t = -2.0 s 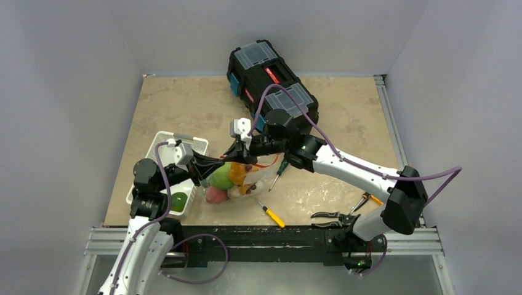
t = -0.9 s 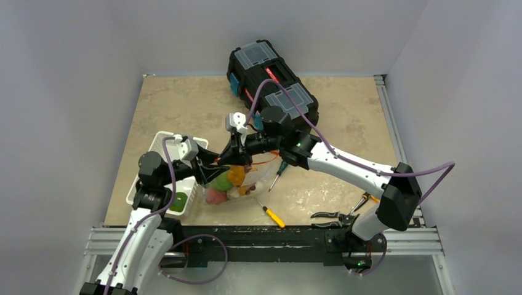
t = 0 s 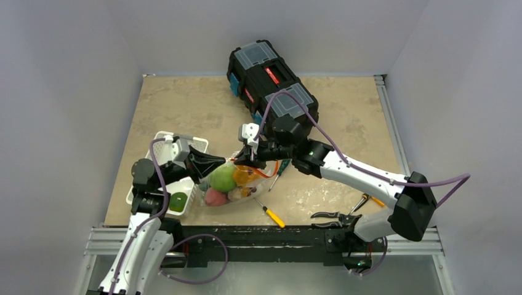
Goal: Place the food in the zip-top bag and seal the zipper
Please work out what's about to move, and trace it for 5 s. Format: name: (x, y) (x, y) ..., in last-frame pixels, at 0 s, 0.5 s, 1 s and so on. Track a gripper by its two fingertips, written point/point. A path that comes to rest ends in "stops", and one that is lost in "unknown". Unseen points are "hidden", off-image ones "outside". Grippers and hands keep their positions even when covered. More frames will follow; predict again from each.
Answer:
robot's left gripper: (224, 159)/(225, 159) (219, 155)/(225, 172) (227, 161)/(229, 169) (231, 166)/(232, 167) (228, 163)/(229, 164) (222, 158)/(222, 159) (226, 148)/(230, 157) (227, 153)/(228, 160) (229, 156)/(229, 157) (225, 154)/(225, 154) (224, 150)/(228, 166)

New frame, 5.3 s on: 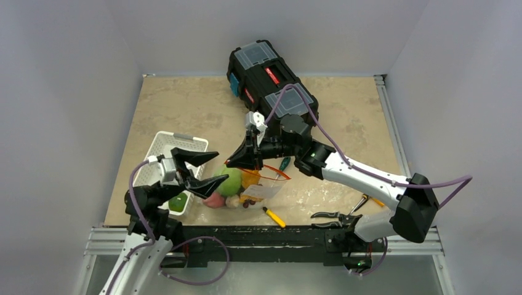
clear zip-top bag of food: (242, 186) (242, 186) (241, 186) (240, 187) (240, 187) (240, 187) (244, 190) (247, 194) (247, 193) (245, 188) (238, 175)
robot's left gripper: (218, 152)/(227, 173) (228, 162)/(234, 177) (229, 167)/(229, 168) (228, 167)/(228, 167) (227, 166)/(228, 167) (228, 167)/(228, 168) (225, 160)/(231, 176) (233, 166)/(234, 170) (233, 166)/(235, 175) (220, 154)/(228, 173) (196, 135)/(205, 135)
robot's right gripper: (227, 164)/(227, 161) (225, 163)/(225, 160) (230, 162)/(230, 160) (238, 167)/(238, 165) (240, 180)/(245, 155) (239, 169)/(239, 168) (240, 174)/(240, 173) (238, 177)/(238, 175) (237, 175)/(237, 174) (236, 172)/(236, 171) (222, 153)/(222, 152)

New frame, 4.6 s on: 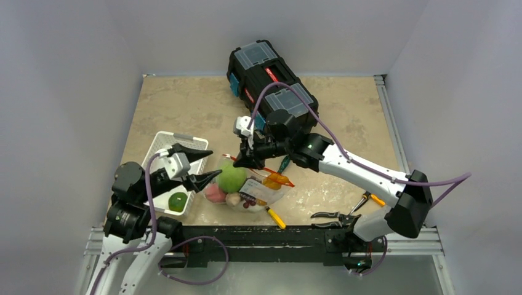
clear zip-top bag of food: (245, 186) (235, 171) (233, 173) (230, 175) (230, 176) (230, 176) (230, 176) (231, 175) (232, 174) (235, 175) (242, 177)
robot's left gripper: (212, 151)/(221, 168) (205, 148)/(212, 143) (211, 156)/(212, 144) (209, 143)/(209, 137) (209, 145)/(211, 139) (211, 146)/(212, 142) (210, 145)/(211, 143) (213, 144)/(214, 143) (215, 146)/(216, 144) (205, 152)/(216, 139) (211, 145)/(224, 158)
robot's right gripper: (233, 165)/(233, 164) (222, 148)/(223, 147) (220, 148)/(221, 147) (218, 151)/(219, 150) (218, 151)/(219, 150) (217, 151)/(218, 150) (218, 150)/(218, 149) (218, 149)/(219, 147) (218, 148)/(218, 147) (222, 153)/(222, 151) (231, 153)/(232, 151)

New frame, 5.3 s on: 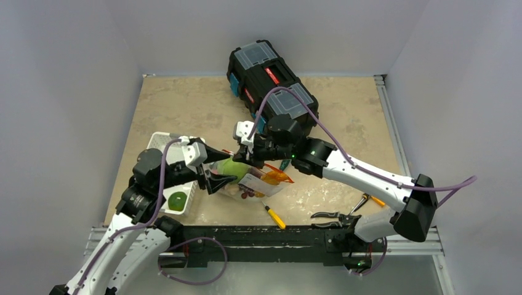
clear zip-top bag of food: (248, 178) (247, 185) (247, 189) (248, 192) (247, 191) (244, 190) (244, 190) (244, 190) (243, 190) (239, 189) (234, 188)
robot's left gripper: (230, 156)/(236, 175) (222, 163)/(229, 186) (227, 158)/(233, 180) (235, 169)/(236, 174) (236, 171)/(236, 172) (233, 163)/(234, 164) (231, 165)/(232, 165) (232, 166)/(232, 167) (231, 166)/(232, 166) (220, 164)/(221, 165) (201, 163)/(202, 164)
robot's right gripper: (233, 159)/(233, 157) (237, 167)/(237, 166) (238, 172)/(238, 171) (239, 174)/(239, 172) (239, 174)/(239, 173) (237, 180)/(235, 160) (232, 172)/(231, 163) (233, 171)/(233, 164) (233, 169)/(233, 167) (235, 168)/(235, 166) (239, 166)/(239, 164)

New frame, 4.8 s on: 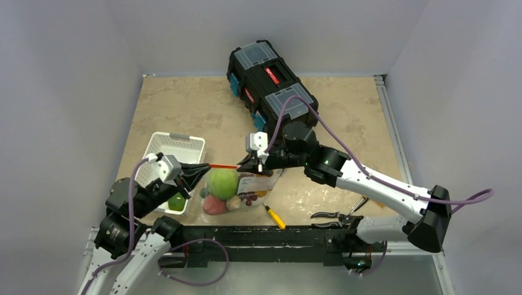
clear zip-top bag of food: (235, 188) (232, 187) (228, 184) (228, 181) (231, 181) (231, 184) (230, 188) (229, 189) (232, 185) (237, 180) (237, 177)
robot's left gripper: (208, 163)/(209, 164) (200, 165)/(200, 166) (208, 168)/(208, 168) (209, 173)/(210, 173) (213, 177)/(213, 178) (215, 177)/(216, 178) (216, 178)/(216, 179) (217, 179)/(217, 180) (198, 151)/(215, 170) (219, 157)/(235, 173) (224, 163)/(237, 173)
robot's right gripper: (238, 167)/(238, 165) (240, 166)/(240, 164) (233, 161)/(236, 143) (247, 138)/(261, 122) (238, 135)/(257, 135) (224, 147)/(244, 150) (226, 155)/(244, 158) (232, 159)/(234, 159) (232, 156)/(234, 156) (231, 153)/(233, 153) (231, 151)/(232, 152)

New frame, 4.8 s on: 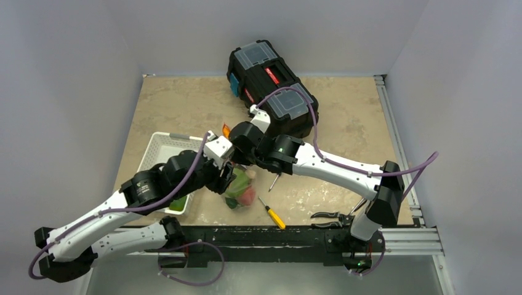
clear zip-top bag of food: (237, 178) (237, 175) (233, 177) (233, 183) (230, 187) (228, 176) (233, 178) (237, 180) (237, 174) (231, 162) (224, 163)
robot's left gripper: (224, 164)/(236, 175) (224, 166)/(225, 167) (219, 172)/(220, 173) (223, 179)/(224, 180) (221, 164)/(222, 165) (222, 152)/(223, 153) (228, 158)/(229, 158) (232, 160)/(233, 160) (220, 155)/(239, 166) (154, 141)/(183, 142) (168, 153)/(192, 153)
robot's right gripper: (229, 153)/(231, 153) (232, 148)/(235, 149) (254, 128)/(274, 118) (251, 155)/(255, 135) (253, 159)/(256, 138) (245, 124)/(263, 120) (225, 139)/(247, 140) (229, 149)/(240, 149) (232, 147)/(234, 147) (220, 135)/(222, 134) (225, 151)/(226, 149)

